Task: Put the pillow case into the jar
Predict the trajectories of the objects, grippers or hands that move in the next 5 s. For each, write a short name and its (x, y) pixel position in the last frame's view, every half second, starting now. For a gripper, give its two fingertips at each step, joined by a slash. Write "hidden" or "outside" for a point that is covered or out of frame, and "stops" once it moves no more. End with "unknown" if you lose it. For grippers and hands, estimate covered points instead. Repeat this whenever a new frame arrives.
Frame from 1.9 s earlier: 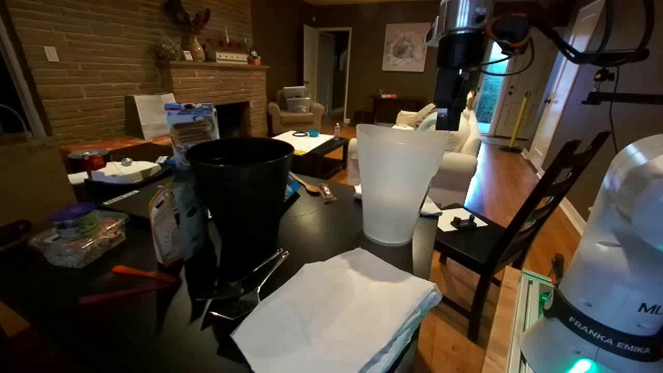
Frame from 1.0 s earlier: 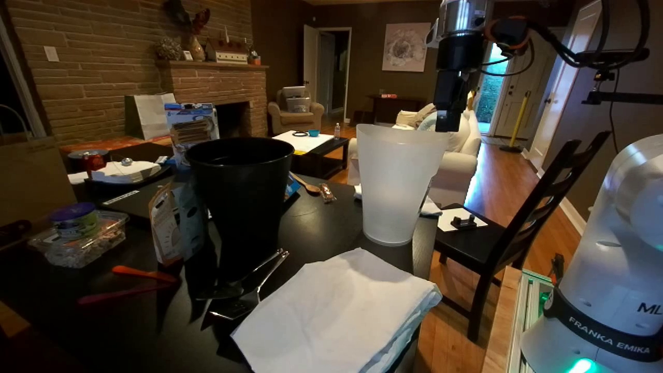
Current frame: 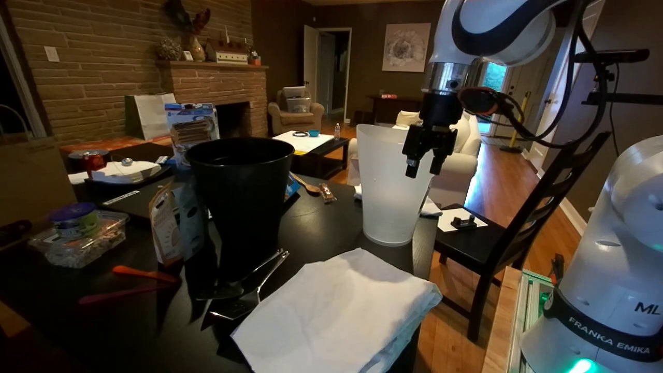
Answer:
white pillow case: (337, 313) (337, 313) (337, 313) (337, 313) (337, 313) (337, 313) (337, 313) (337, 313) (335, 315) (328, 314) (358, 296)
gripper: (434, 173)/(411, 176) (428, 177)/(402, 182) (432, 192)/(406, 199) (433, 218)/(406, 226) (430, 232)/(403, 239) (416, 239)/(390, 246) (420, 261)/(393, 268) (425, 294)/(396, 298) (409, 305)/(396, 308) (388, 280)/(385, 282) (397, 233)/(395, 235)

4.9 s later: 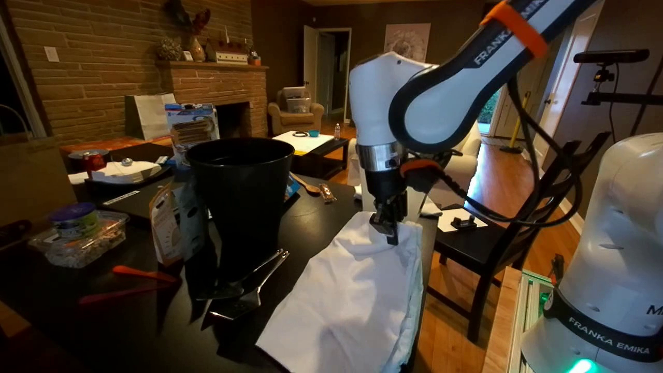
white pillow case: (352, 301) (394, 264) (399, 250) (375, 188) (384, 150) (397, 127) (408, 136) (406, 151) (405, 166) (407, 173) (410, 175)
gripper: (394, 239)/(392, 242) (412, 190)/(411, 193) (414, 179)/(413, 182) (397, 129)/(396, 131) (408, 81)/(407, 83) (426, 62)/(425, 64) (433, 73)/(431, 75) (428, 94)/(427, 96) (424, 111)/(423, 113) (424, 125)/(422, 127) (421, 141)/(420, 144)

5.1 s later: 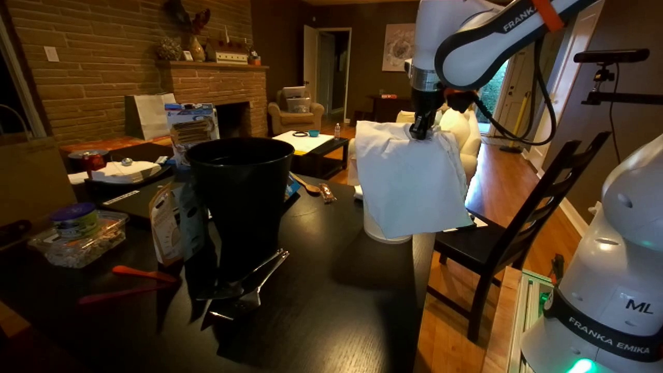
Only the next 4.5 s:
gripper: (421, 143)/(419, 145) (420, 144)/(419, 146) (420, 149)/(418, 151) (416, 160)/(414, 162) (414, 166)/(411, 169) (415, 158)/(405, 168) (415, 142)/(400, 154) (414, 123)/(399, 134) (419, 97)/(398, 103) (424, 90)/(400, 96)

